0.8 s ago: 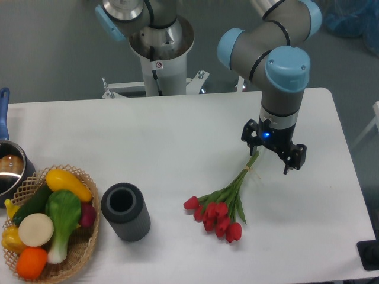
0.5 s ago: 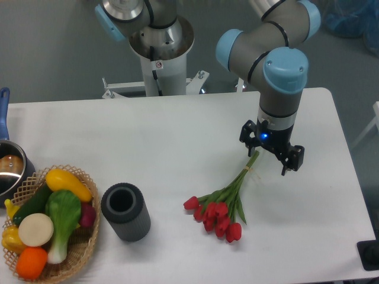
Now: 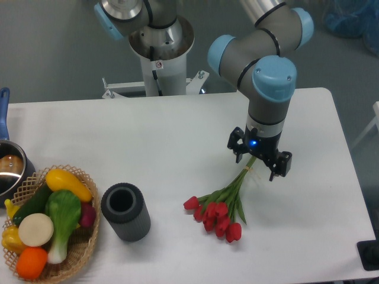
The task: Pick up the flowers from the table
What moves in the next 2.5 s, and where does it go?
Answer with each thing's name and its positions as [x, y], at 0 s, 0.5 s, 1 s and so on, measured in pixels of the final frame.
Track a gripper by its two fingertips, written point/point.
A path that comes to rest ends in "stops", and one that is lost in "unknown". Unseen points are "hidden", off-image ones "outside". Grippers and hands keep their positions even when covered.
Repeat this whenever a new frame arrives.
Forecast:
gripper: [272, 177]/[241, 160] [254, 188]/[225, 171] [249, 193]/[220, 175] [249, 201]/[222, 184] [243, 202]/[220, 189] [232, 199]/[230, 198]

